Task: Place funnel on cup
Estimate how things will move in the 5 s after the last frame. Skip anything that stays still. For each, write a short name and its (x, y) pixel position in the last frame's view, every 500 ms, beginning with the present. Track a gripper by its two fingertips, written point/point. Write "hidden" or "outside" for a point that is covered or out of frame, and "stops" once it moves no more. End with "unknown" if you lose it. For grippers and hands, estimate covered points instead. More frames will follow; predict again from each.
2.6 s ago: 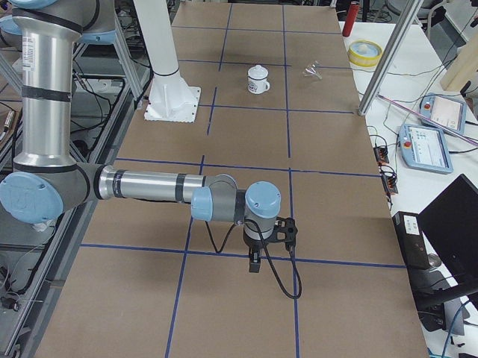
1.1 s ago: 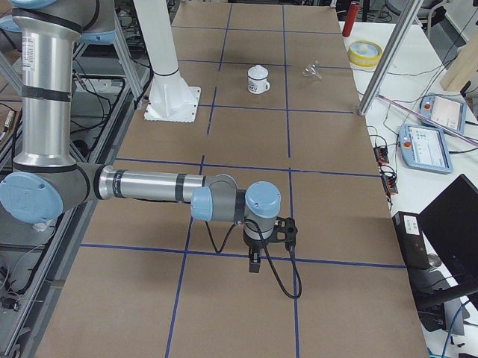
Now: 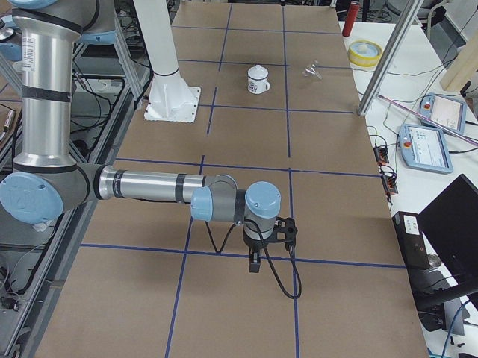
white cup lid with knob: (258, 72) (258, 72) (258, 72) (258, 72) (258, 72) (258, 72) (258, 72) (258, 70) (261, 62) (263, 54) (266, 48)
robot's left gripper: (284, 11)/(280, 19) (276, 30)/(274, 37) (263, 49)/(262, 57) (258, 61)/(258, 70) (257, 64)/(256, 72) (257, 67)/(257, 72) (258, 68)/(257, 73) (257, 68)/(257, 72) (258, 61)/(258, 64) (266, 45)/(266, 48) (263, 44)/(263, 48)

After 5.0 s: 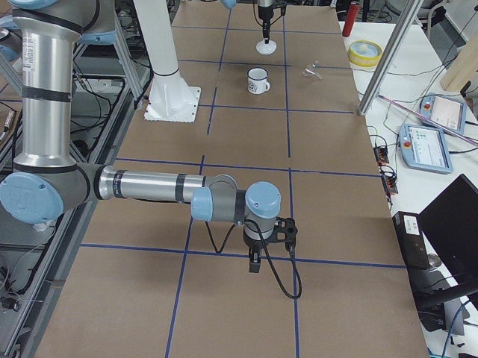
white cup lid with knob: (266, 47) (263, 57) (261, 65) stops
robot's left gripper: (264, 44)/(263, 47) (262, 55)/(261, 58) (261, 63)/(261, 66) (261, 64)/(261, 67) (261, 62)/(260, 68) (265, 56)/(264, 64) (275, 57)/(277, 63) (290, 61)/(294, 65) (297, 62)/(304, 62) (300, 67)/(309, 65) (304, 69)/(313, 67)

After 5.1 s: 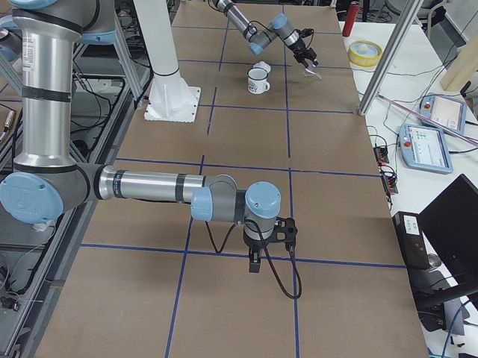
clear funnel: (311, 71) (311, 70) (313, 64) (316, 56) (313, 48) (296, 43) (280, 37) (267, 41) (262, 49) (261, 59) (259, 68)
robot's left gripper: (305, 69)/(314, 68) (310, 69)/(314, 68) (316, 64)/(317, 64) (321, 51)/(322, 50) (311, 36)/(311, 36) (295, 28)/(295, 28) (275, 41)/(275, 42) (262, 50)/(262, 51) (260, 55)/(260, 56) (262, 64)/(261, 65) (256, 69)/(255, 70)

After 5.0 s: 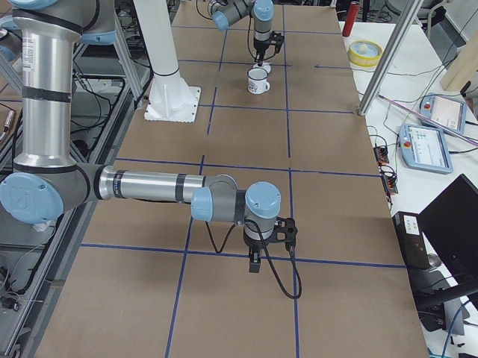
robot's left gripper: (256, 69)/(256, 70) (254, 73)/(253, 74) (255, 72)/(252, 77) (259, 57)/(253, 67) (275, 39)/(271, 47) (289, 18)/(285, 24) (288, 1)/(285, 7) outside outside/(269, 2) outside/(263, 5) outside/(264, 1)

